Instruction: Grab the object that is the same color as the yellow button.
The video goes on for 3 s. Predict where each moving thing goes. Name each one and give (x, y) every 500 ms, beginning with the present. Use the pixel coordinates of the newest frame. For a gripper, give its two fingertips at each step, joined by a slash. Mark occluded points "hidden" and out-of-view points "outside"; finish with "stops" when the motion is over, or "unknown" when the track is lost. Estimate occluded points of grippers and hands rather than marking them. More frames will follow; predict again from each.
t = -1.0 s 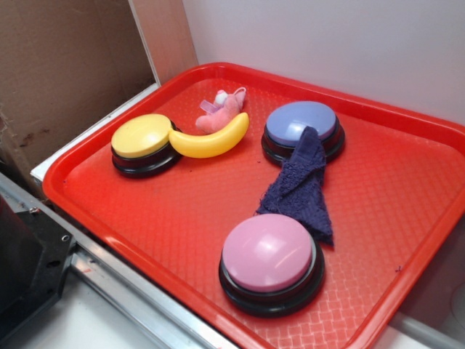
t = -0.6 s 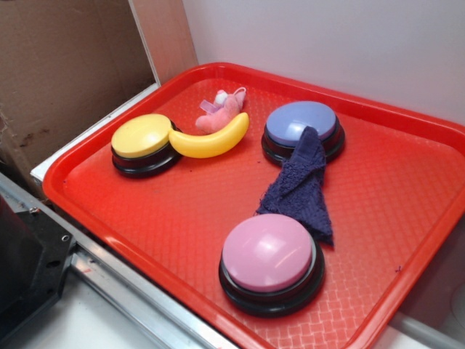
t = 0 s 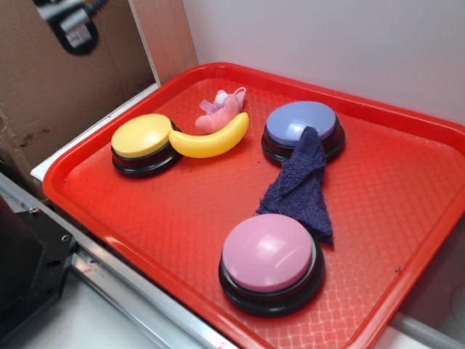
yellow toy banana: (211, 141) (211, 141) (211, 141) (210, 142) (209, 144) (176, 103) (126, 31)
pink plush toy: (222, 113) (222, 113) (222, 113) (231, 110) (246, 106) stops
robot's right gripper: (74, 14)/(95, 39) (152, 74)/(165, 105) (194, 115)/(211, 151) (204, 133)/(222, 166) (207, 141)/(219, 163) (180, 110)/(197, 126) (132, 43)/(156, 53)

